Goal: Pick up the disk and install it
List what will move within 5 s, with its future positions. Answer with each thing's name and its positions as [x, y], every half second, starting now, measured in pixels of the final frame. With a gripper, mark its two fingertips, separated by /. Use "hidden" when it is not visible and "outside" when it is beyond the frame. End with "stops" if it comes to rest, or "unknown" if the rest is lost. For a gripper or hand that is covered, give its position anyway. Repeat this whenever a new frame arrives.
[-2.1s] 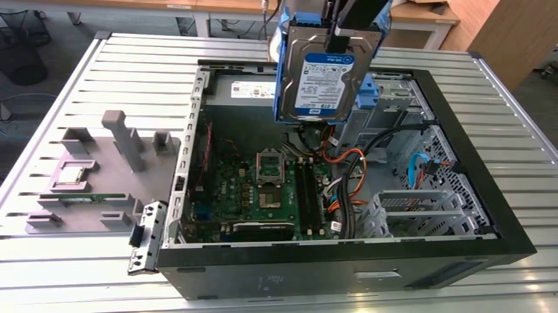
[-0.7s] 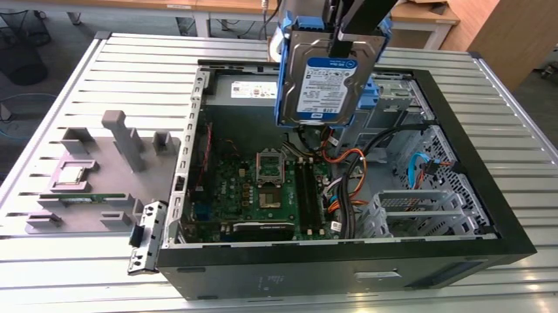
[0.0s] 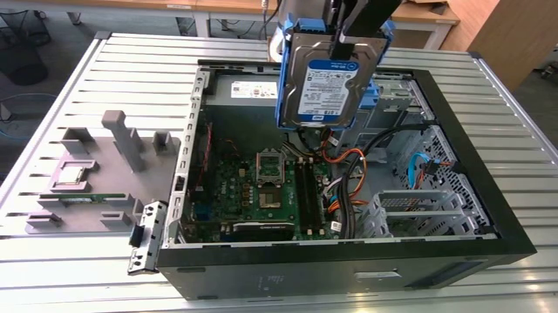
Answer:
hard drive in blue caddy: [328, 76] [328, 76] [328, 78] [329, 79] [329, 81] [330, 82] [331, 84] stops
gripper: [334, 45]/[338, 59] [334, 45]/[338, 59] [334, 46]/[338, 60] [335, 48]/[339, 62] [336, 49]/[340, 63] [337, 51]/[341, 65] [337, 51]/[341, 66] stops

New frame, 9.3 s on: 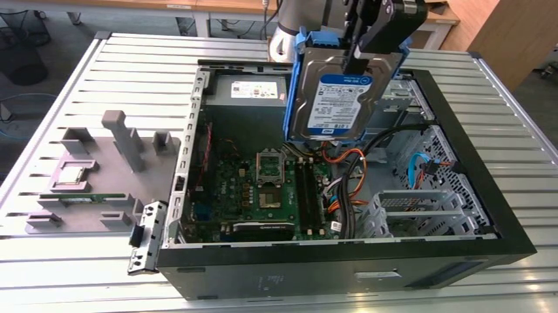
hard drive in blue caddy: [339, 90] [340, 91] [342, 92] [343, 93] [345, 93] [348, 94] [352, 95] [355, 97] [358, 99] [360, 102] [362, 105]
gripper: [346, 58]/[351, 73] [347, 59]/[352, 74] [348, 59]/[353, 74] [350, 60]/[355, 75] [352, 60]/[357, 75] [356, 60]/[361, 76] [359, 62]/[365, 77] [363, 64]/[369, 79] [367, 66]/[373, 81] [371, 68]/[376, 84] [373, 71]/[379, 87]

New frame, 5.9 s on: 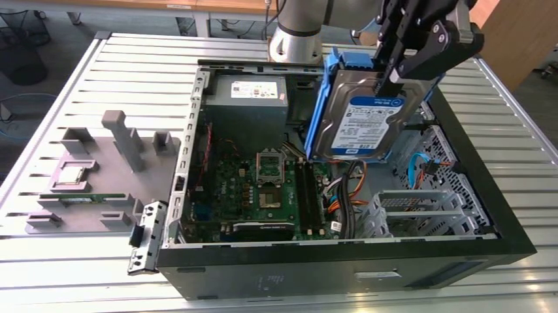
hard drive in blue caddy: [366, 110] [368, 114] [370, 117] [372, 121] [375, 124] [380, 125] [385, 127] [391, 130] [397, 133] [402, 135] [408, 138]
gripper: [377, 77]/[383, 94] [379, 81]/[385, 98] [381, 84]/[387, 102] [383, 88]/[390, 106] [386, 91]/[393, 109] [391, 92]/[398, 110] [397, 94]/[404, 112] [404, 96]/[411, 114] [410, 98]/[418, 117] [417, 101]/[425, 120] [423, 104]/[432, 123]

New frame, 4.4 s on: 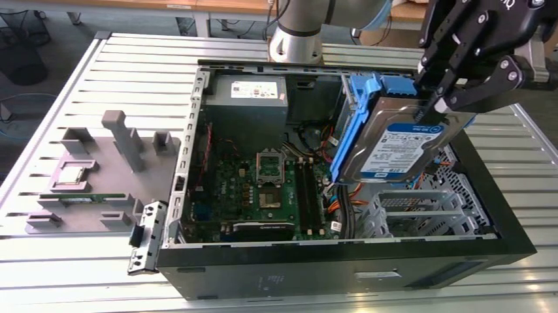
hard drive in blue caddy: [401, 135] [407, 137] [413, 140] [419, 142] [424, 145] [429, 147] [435, 150] [439, 151] [444, 152] stops
gripper: [415, 101]/[424, 120] [422, 103]/[431, 122] [429, 106]/[438, 126] [435, 109]/[444, 129] [442, 112]/[451, 132] [448, 115]/[458, 135] [455, 117]/[465, 138] [461, 119]/[471, 140] [467, 120]/[478, 141] stops

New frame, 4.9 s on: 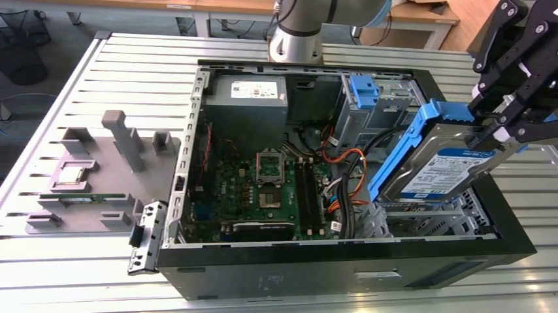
hard drive in blue caddy: [446, 155] [447, 155] [448, 156] [451, 156] [453, 156] [456, 156] [459, 156] stops
gripper: [467, 123]/[478, 144] [468, 123]/[478, 144] [469, 123]/[480, 144] [473, 123]/[484, 144] [478, 123]/[489, 144] [481, 124]/[492, 144] stops

